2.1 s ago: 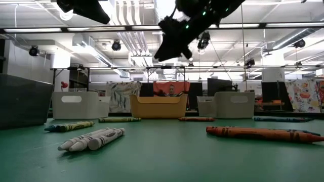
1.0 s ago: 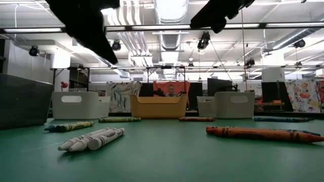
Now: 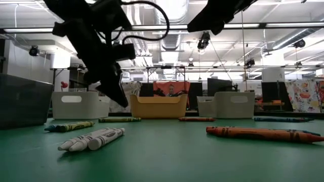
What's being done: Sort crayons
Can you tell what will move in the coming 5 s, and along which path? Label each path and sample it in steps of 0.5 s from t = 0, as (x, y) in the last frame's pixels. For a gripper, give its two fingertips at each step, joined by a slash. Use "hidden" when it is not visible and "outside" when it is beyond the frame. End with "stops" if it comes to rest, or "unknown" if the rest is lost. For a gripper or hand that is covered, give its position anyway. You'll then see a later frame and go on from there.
yellow crayon: (118, 120) (118, 120) (118, 120) (118, 120) (118, 120) (118, 120) (118, 120) (118, 120) (119, 115) (135, 33) (141, 11)
robot's left gripper: (126, 104)/(125, 105) (121, 111)/(121, 112) (121, 111)/(121, 112) (118, 112)/(118, 114) (116, 116)/(116, 117) (119, 113)/(119, 114) (116, 117)/(116, 119) (114, 125)/(114, 127) (118, 118)/(118, 118) (140, 24)/(140, 24) (142, 9)/(142, 9)
robot's right gripper: (189, 28)/(188, 30) (181, 43)/(181, 44) (179, 45)/(178, 46) (179, 45)/(179, 47) (179, 45)/(179, 47) (179, 45)/(179, 46) (179, 45)/(178, 46) (179, 45)/(178, 46) (179, 45)/(178, 46) (169, 25)/(169, 26) (154, 1)/(155, 6)

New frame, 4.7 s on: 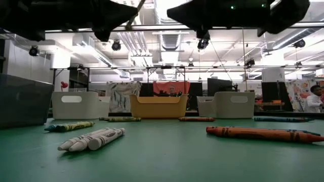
yellow crayon: (136, 13) (145, 10) (147, 15) (149, 21) (163, 69) (169, 91) hidden hidden hidden hidden hidden
robot's left gripper: (136, 11)/(136, 11) (145, 8)/(145, 8) (147, 14)/(147, 14) (144, 16)/(145, 12) (129, 27)/(131, 23) (127, 27)/(130, 23) (127, 28)/(130, 23) (129, 30)/(131, 25) (128, 56)/(132, 52) (110, 67)/(110, 63) (26, 57)/(27, 49)
robot's right gripper: (167, 11)/(167, 13) outside/(152, 4) outside/(147, 3) (147, 8)/(147, 9) (159, 70)/(159, 70) (162, 88)/(162, 88) (160, 87)/(163, 87) (160, 68)/(164, 69) (176, 54)/(178, 56) (186, 55)/(186, 57) (188, 55)/(188, 56)

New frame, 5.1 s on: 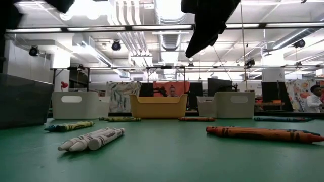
red crayon: hidden hidden hidden (2, 121) (7, 85) (15, 48) hidden hidden hidden hidden hidden
robot's left gripper: outside outside outside outside outside (15, 35)/(15, 35) (2, 85)/(2, 85) outside/(0, 92) (38, 55)/(40, 54) (100, 10)/(100, 10) (128, 33)/(128, 33)
robot's right gripper: (188, 54)/(188, 56) (189, 53)/(189, 55) (191, 50)/(190, 53) (191, 50)/(190, 53) (191, 51)/(191, 53) (191, 51)/(191, 53) (186, 48)/(186, 50) (185, 46)/(185, 49) (181, 45)/(181, 47) (183, 51)/(184, 53) (232, 72)/(234, 72)

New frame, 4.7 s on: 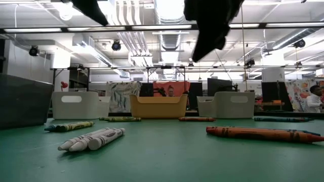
dark blue crayon: (296, 119) (296, 119) (296, 119) (296, 119) (296, 119) (296, 119) (296, 119) (296, 119) (296, 119) (293, 117) (282, 105)
robot's left gripper: (107, 26)/(107, 26) (142, 18)/(142, 18) (142, 1)/(142, 1) outside outside (128, 0)/(128, 0) (128, 0)/(128, 0) (128, 0)/(128, 0) outside outside (139, 6)/(139, 6)
robot's right gripper: (196, 60)/(197, 62) (257, 73)/(257, 73) (284, 82)/(284, 81) (292, 98)/(292, 97) (292, 102)/(292, 102) (292, 104)/(292, 103) (302, 108)/(302, 107) (298, 114)/(298, 112) (301, 120)/(302, 118) (300, 123)/(300, 122) (284, 103)/(284, 103)

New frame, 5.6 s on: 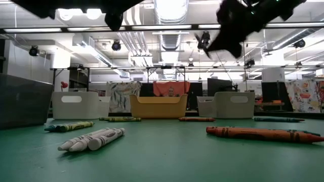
dark blue crayon: (202, 45) (173, 30) (156, 20) (155, 23) (155, 29) (154, 29) (116, 57) (89, 88) hidden hidden hidden
robot's left gripper: outside outside (140, 10)/outside (147, 17)/(148, 6) (160, 20)/(163, 13) (160, 19)/(160, 18) (123, 55)/(123, 55) (91, 87)/(91, 87) (85, 99)/(87, 100) (92, 88)/(95, 89) (115, 60)/(117, 60)
robot's right gripper: (203, 49)/(203, 49) (165, 22)/(165, 22) (154, 27)/(154, 27) (154, 27)/(154, 27) (155, 35)/(155, 35) (155, 33)/(156, 36) (170, 36)/(173, 42) (170, 43)/(173, 47) (170, 43)/(173, 48) (173, 49)/(175, 54) (180, 57)/(182, 63)

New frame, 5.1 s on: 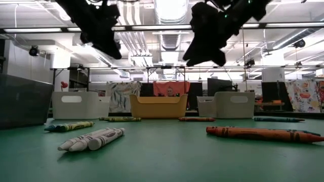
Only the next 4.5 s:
yellow crayon: (123, 119) (123, 119) (123, 119) (123, 120) (121, 116) (146, 82) (151, 90) (152, 101) hidden hidden
robot's left gripper: (118, 57)/(120, 57) (129, 84)/(128, 85) (130, 110)/(130, 111) (126, 120)/(126, 121) (125, 118)/(125, 118) (151, 77)/(151, 77) (154, 89)/(154, 89) (154, 99)/(154, 99) (159, 80)/(160, 80) (166, 30)/(166, 29)
robot's right gripper: (185, 59)/(188, 63) (218, 56)/(219, 59) (223, 63)/(224, 66) (226, 68)/(227, 70) (226, 68)/(227, 70) (226, 68)/(227, 70) (226, 68)/(227, 70) (226, 68)/(227, 70) (232, 69)/(233, 72) (282, 67)/(279, 70)

